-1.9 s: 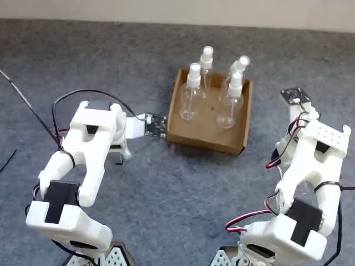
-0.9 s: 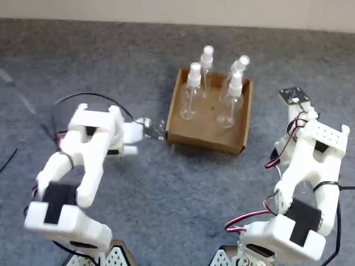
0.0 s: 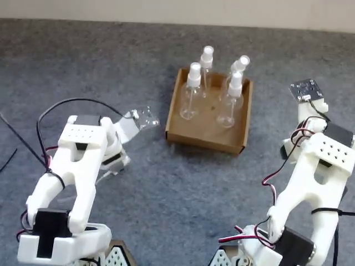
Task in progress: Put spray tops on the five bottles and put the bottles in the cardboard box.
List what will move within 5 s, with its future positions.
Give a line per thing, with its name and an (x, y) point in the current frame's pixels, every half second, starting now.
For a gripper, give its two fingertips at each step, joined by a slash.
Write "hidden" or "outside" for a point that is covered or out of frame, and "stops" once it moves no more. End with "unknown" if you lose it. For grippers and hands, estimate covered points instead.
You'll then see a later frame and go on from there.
white spray top with tube: (113, 171) (113, 173) hidden hidden hidden (196, 51) (191, 53) (185, 78) (188, 116) (195, 117) (191, 117)
clear plastic bottle: hidden hidden hidden hidden hidden (189, 146) (191, 145) (194, 143) (197, 143) (196, 144) (194, 144)
left gripper: (118, 171)/(112, 165) (118, 173)/(112, 167) (114, 162)/(108, 155) (152, 112)/(139, 106) (190, 62)/(170, 58) (211, 34)/(187, 30) (203, 36)/(182, 32) (197, 64)/(176, 60) (198, 112)/(178, 106) (198, 111)/(180, 102) (188, 92)/(170, 85)
right gripper: (296, 161)/(322, 155) (296, 161)/(322, 155) (296, 161)/(322, 155) (247, 154)/(273, 145) (199, 148)/(225, 135) (170, 143)/(197, 129) (172, 141)/(199, 128) (176, 140)/(203, 127) (179, 139)/(206, 127) (177, 138)/(205, 127) (175, 140)/(201, 128)

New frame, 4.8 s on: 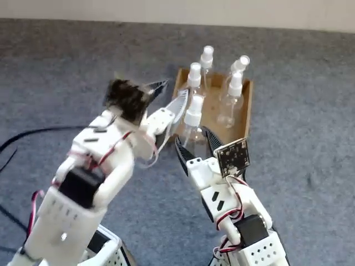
white spray top with tube: (194, 117) (187, 117) (184, 118) (187, 118) (169, 95) (151, 84) (161, 92) (189, 96) (217, 94) (212, 96) (207, 97)
clear plastic bottle: (196, 144) (191, 146) (190, 146) (193, 144) (174, 121) (155, 112) (163, 116) (189, 118) (217, 118) (212, 119) (208, 120)
left gripper: (187, 89)/(168, 81) (189, 96)/(173, 91) (178, 103)/(160, 99) (150, 111)/(122, 104) (149, 129)/(116, 117) (160, 137)/(129, 121) (164, 136)/(134, 119) stops
right gripper: (177, 137)/(204, 127) (172, 143)/(197, 129) (170, 144)/(195, 129) (173, 137)/(199, 123) (156, 116)/(183, 105) (138, 108)/(166, 98) (147, 112)/(175, 102) (175, 108)/(202, 100) (203, 99)/(230, 94) (197, 102)/(225, 96) (192, 106)/(220, 100)

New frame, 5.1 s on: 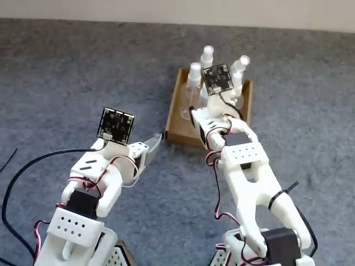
white spray top with tube: (206, 97) (206, 101) (207, 102) (208, 103) (209, 104) hidden hidden hidden (210, 117) (181, 115) (169, 114)
clear plastic bottle: (207, 120) (207, 122) (208, 123) (208, 123) (209, 124) hidden hidden (212, 128) (210, 129) (201, 127) (197, 126)
clear plastic bottle: (229, 110) (229, 110) (229, 110) (229, 110) (231, 109) (239, 105) (232, 102) (229, 103) stops
white spray top with tube: (235, 90) (235, 90) (235, 90) (235, 90) (239, 88) (256, 81) (258, 81) (253, 83) (249, 84) hidden hidden
clear bottle with spray top: (233, 82) (233, 82) (233, 82) (233, 82) (233, 82) (233, 80) (229, 71) (225, 68) stops
left gripper: (163, 135)/(131, 119) (163, 135)/(131, 119) (163, 135)/(131, 119) (163, 135)/(131, 119) (163, 135)/(131, 119) (163, 135)/(131, 119) (163, 135)/(131, 119) (163, 135)/(131, 119) (162, 134)/(130, 118) (159, 132)/(126, 117) (144, 124)/(109, 115)
right gripper: (191, 108)/(219, 101) (191, 111)/(219, 104) (192, 112)/(220, 106) (192, 112)/(222, 105) (193, 114)/(227, 105) (196, 118)/(236, 105) (198, 117)/(238, 105) (213, 110)/(252, 102) (230, 96)/(269, 94) (234, 95)/(270, 98) (227, 99)/(261, 101)

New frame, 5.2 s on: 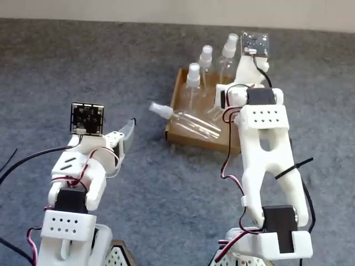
clear plastic bottle: (226, 105) (225, 105) (224, 105) (229, 103) stops
left gripper: (134, 119)/(99, 113) (116, 123)/(81, 120) stops
right gripper: (221, 101)/(255, 103) (216, 103)/(248, 109) (215, 101)/(244, 111) (222, 97)/(244, 108) (226, 95)/(246, 106) (225, 95)/(246, 105) (221, 96)/(244, 106) (220, 97)/(243, 106) stops

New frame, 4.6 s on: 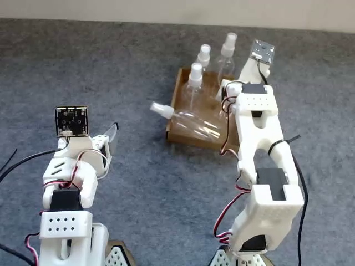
clear plastic bottle: (231, 101) (231, 101) (231, 101) (231, 101) (231, 100) (233, 101) (237, 96) (241, 89) (246, 83) (271, 105) (276, 123)
white spray top with tube: hidden hidden (246, 76) (245, 75) (243, 73) (245, 72) (247, 68) (250, 62) (252, 57) (277, 76) (286, 85)
right gripper: (217, 98)/(241, 105) (217, 99)/(241, 106) (217, 100)/(241, 106) (218, 100)/(242, 107) (219, 101)/(242, 108) (224, 94)/(247, 101) (226, 92)/(250, 99) (228, 91)/(253, 98) (230, 90)/(255, 96) (258, 112)/(283, 118) (262, 132)/(289, 135)

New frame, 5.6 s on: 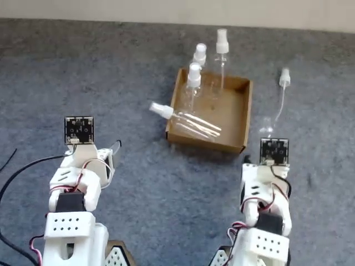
clear plastic bottle: (266, 141) (275, 139) (280, 152) (267, 161) (248, 167) hidden (254, 177) stops
left gripper: (120, 141)/(85, 136) (122, 154)/(90, 147) (122, 160)/(91, 152) (122, 160)/(91, 152) (122, 160)/(91, 152) (122, 160)/(91, 152) (122, 161)/(91, 153) (123, 161)/(91, 153) (123, 162)/(91, 154) stops
right gripper: (248, 156)/(279, 154) (257, 155)/(289, 156) (262, 168)/(292, 167) (252, 176)/(282, 172) (236, 182)/(265, 174) (239, 190)/(286, 175) (258, 160)/(312, 155) (290, 106)/(333, 111) (295, 83)/(330, 90) (281, 83)/(313, 89) (269, 83)/(300, 88)

